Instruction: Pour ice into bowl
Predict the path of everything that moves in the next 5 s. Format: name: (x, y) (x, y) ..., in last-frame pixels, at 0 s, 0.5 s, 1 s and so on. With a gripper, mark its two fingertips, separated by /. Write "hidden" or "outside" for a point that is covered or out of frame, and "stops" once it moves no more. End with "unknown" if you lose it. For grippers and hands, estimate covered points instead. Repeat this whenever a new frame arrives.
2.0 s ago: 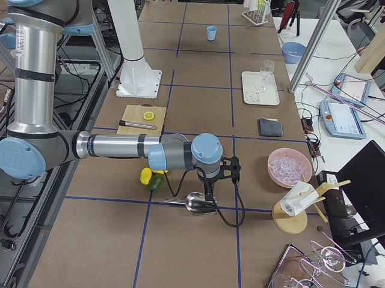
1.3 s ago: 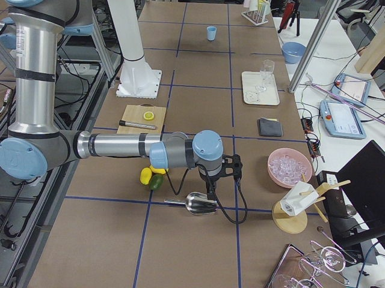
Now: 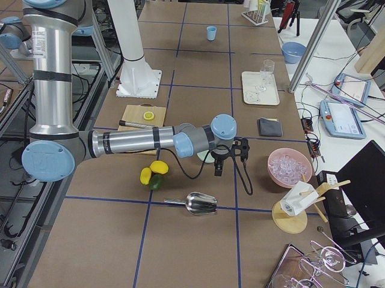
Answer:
light green bowl: (209, 154) (209, 154) (209, 154) (209, 153) (209, 147) (208, 138) (209, 113) (210, 88) (211, 63) stops
robot's left gripper: outside/(221, 2) (220, 0)/(218, 6) (218, 6)/(216, 11) (216, 11)/(214, 17) (215, 14)/(214, 19) (214, 16)/(213, 21) (208, 18)/(206, 23) (203, 23)/(202, 28) (201, 27)/(200, 33) (202, 28)/(202, 34) (204, 31)/(204, 37)
robot's right gripper: (219, 153)/(217, 171) (218, 146)/(216, 162) (214, 150)/(212, 166) (209, 154)/(207, 168) (207, 162)/(207, 164) (206, 147)/(206, 148) (211, 117)/(211, 118) (209, 89)/(209, 90) (208, 71)/(208, 71) stops

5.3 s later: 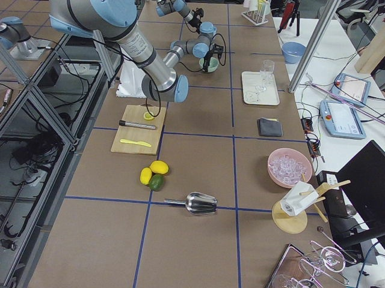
light blue cup: (211, 33) (211, 33) (211, 33) (211, 33) hidden hidden hidden hidden hidden (223, 30) (223, 33)
robot's left gripper: (206, 31)/(206, 37) (208, 31)/(208, 37) (209, 34)/(210, 40) (210, 34)/(210, 40) (211, 33)/(211, 40) (211, 33)/(212, 39) (213, 32)/(213, 37) (214, 31)/(215, 36) (219, 27)/(220, 32) (223, 29)/(223, 35) (226, 29)/(226, 36)
robot's right gripper: (208, 66)/(206, 71) (208, 61)/(206, 70) (210, 56)/(207, 66) (211, 55)/(209, 65) (212, 55)/(209, 65) (213, 55)/(210, 65) (215, 59)/(212, 69) (216, 60)/(213, 71) (216, 65)/(213, 76) (217, 68)/(213, 80) (218, 71)/(214, 82)

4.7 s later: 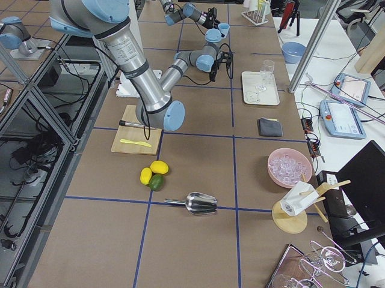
light blue cup: (223, 30) (222, 35) (221, 40) hidden hidden hidden hidden hidden hidden hidden hidden
robot's left gripper: (225, 29)/(224, 36) (226, 31)/(225, 38) (222, 37)/(220, 46) (219, 39)/(216, 48) (213, 41)/(209, 50) (211, 41)/(207, 49) (212, 41)/(208, 48) (216, 38)/(212, 46) (219, 37)/(215, 45) stops

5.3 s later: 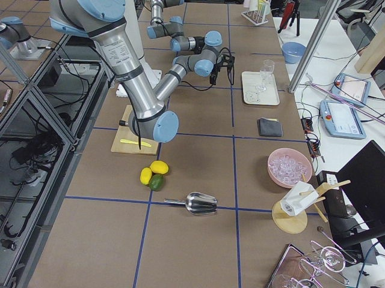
light blue cup: hidden hidden hidden (218, 39) (219, 37) (219, 36) (218, 33) (216, 29) stops
robot's left gripper: (219, 37)/(215, 43) (220, 36)/(217, 41) (221, 35)/(218, 41) (222, 34)/(218, 40) (222, 31)/(219, 39) (223, 28)/(220, 37) (223, 27)/(221, 36) (220, 24)/(218, 33) stops
robot's right gripper: (218, 72)/(214, 84) (217, 70)/(213, 82) (217, 70)/(213, 82) (217, 70)/(213, 82) (217, 69)/(213, 82) (217, 69)/(213, 81) (216, 68)/(212, 81) (212, 66)/(209, 79) (211, 65)/(208, 77) stops

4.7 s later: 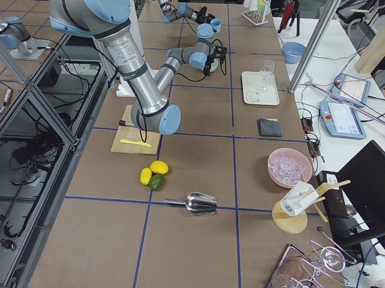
light blue cup: (215, 26) (216, 27) (216, 29) (215, 31) (214, 33) (212, 32) (210, 31) (209, 32) stops
robot's left gripper: (219, 24)/(217, 31) (219, 27)/(217, 32) (218, 28)/(217, 34) (217, 30)/(216, 35) (216, 34)/(214, 38) (213, 32)/(211, 37) (211, 30)/(209, 34) (211, 30)/(209, 35) (211, 29)/(208, 35) (210, 28)/(207, 34) (209, 27)/(206, 32)

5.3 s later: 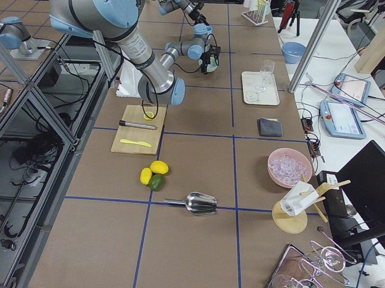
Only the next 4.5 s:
light green bowl: (209, 64) (208, 63) (208, 63) (208, 62) (210, 65) (213, 68) (216, 71) (211, 95) (207, 118) (203, 142)
robot's left gripper: (209, 26)/(206, 31) (208, 25)/(205, 30) (208, 24)/(205, 29) (209, 23)/(205, 28) (213, 17)/(209, 22) (221, 15)/(216, 22) (224, 13)/(219, 19) (234, 2)/(228, 10) stops
robot's right gripper: (209, 64)/(206, 74) (208, 67)/(205, 76) (207, 69)/(205, 74) (206, 69)/(206, 70) (208, 63)/(208, 63) (211, 69)/(211, 70) (215, 80)/(215, 80) (213, 100)/(213, 101) (209, 131)/(209, 132) (201, 151)/(201, 152)

